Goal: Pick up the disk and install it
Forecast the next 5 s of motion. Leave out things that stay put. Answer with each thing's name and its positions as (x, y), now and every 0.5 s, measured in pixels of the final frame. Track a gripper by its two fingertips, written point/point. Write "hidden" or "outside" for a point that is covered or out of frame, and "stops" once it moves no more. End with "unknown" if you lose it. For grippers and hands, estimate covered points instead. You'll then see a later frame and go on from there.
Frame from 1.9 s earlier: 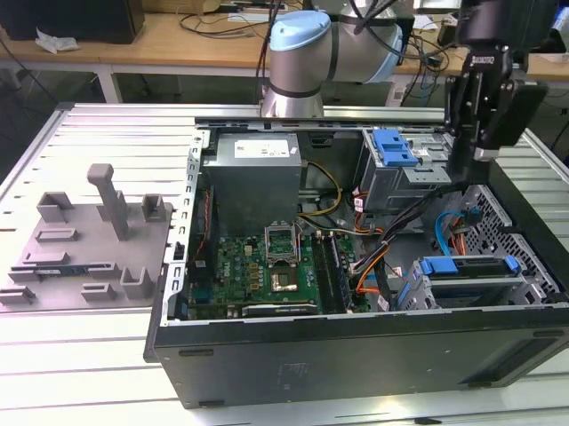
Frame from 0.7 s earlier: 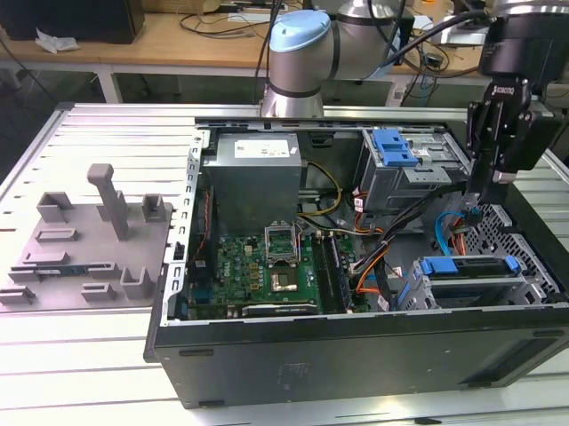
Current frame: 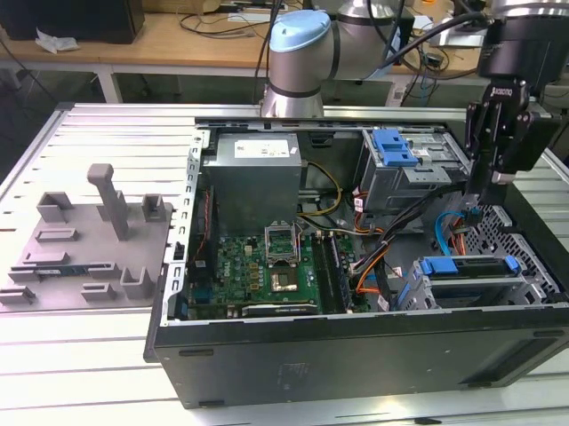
gripper: (479, 193)/(492, 202) (478, 196)/(490, 204) (480, 200)/(487, 205) (476, 205)/(483, 211) (474, 207)/(481, 213) (472, 209)/(479, 214) (471, 210)/(476, 214) (473, 212)/(475, 213) (474, 216)/(476, 218) (481, 219)/(483, 221) (485, 217)/(487, 220)

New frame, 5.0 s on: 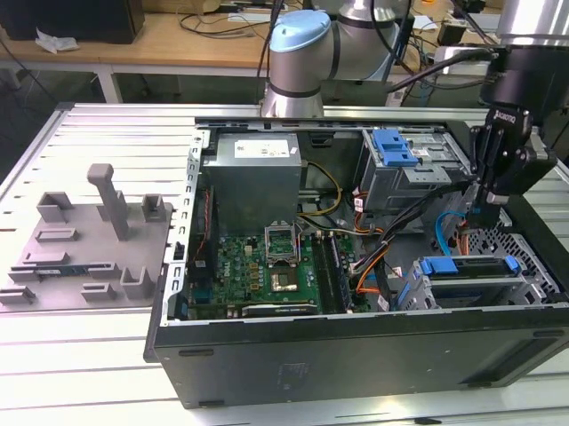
power cable with black connector: (465, 233) (467, 234) (470, 235) (473, 237) stops
gripper: (485, 217)/(487, 220) (491, 229)/(493, 232) (493, 230)/(496, 234) (493, 232)/(496, 236) (492, 233)/(495, 236) (493, 233)/(496, 237) (495, 235)/(498, 239) (498, 240)/(501, 244) stops

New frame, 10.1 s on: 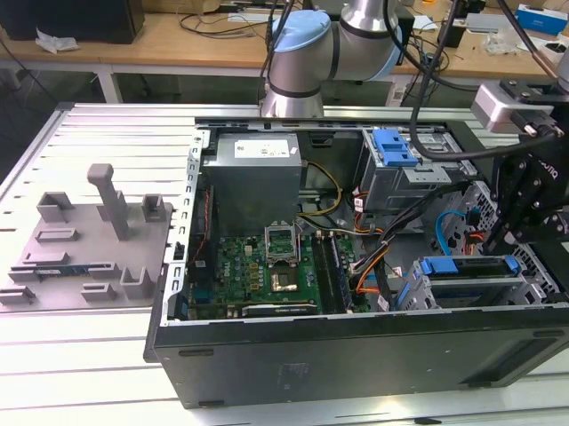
gripper: (498, 245)/(500, 250) (497, 246)/(500, 250) (496, 247)/(499, 251) (496, 247)/(499, 252) (495, 248)/(498, 253) (495, 249)/(497, 254) (494, 251)/(497, 255) (493, 252)/(496, 257) (492, 253)/(494, 258) (489, 251)/(494, 261) (493, 242)/(501, 256)

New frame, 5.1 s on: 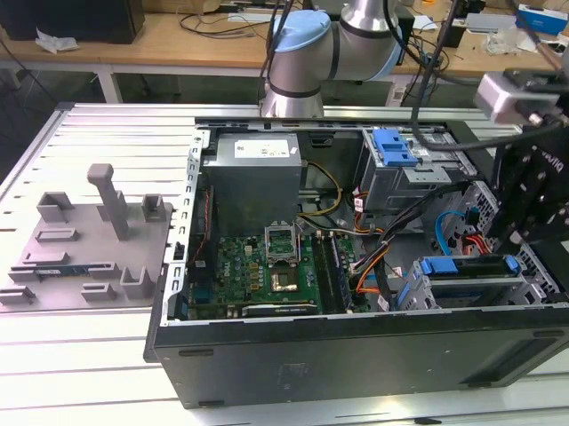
gripper: (497, 237)/(505, 251) (502, 229)/(511, 244) (502, 229)/(511, 244) (502, 229)/(511, 244) (502, 229)/(511, 244) (507, 226)/(517, 240) (499, 210)/(509, 221) (486, 201)/(496, 211) (472, 204)/(482, 214) (472, 209)/(481, 218) (471, 211)/(481, 220)

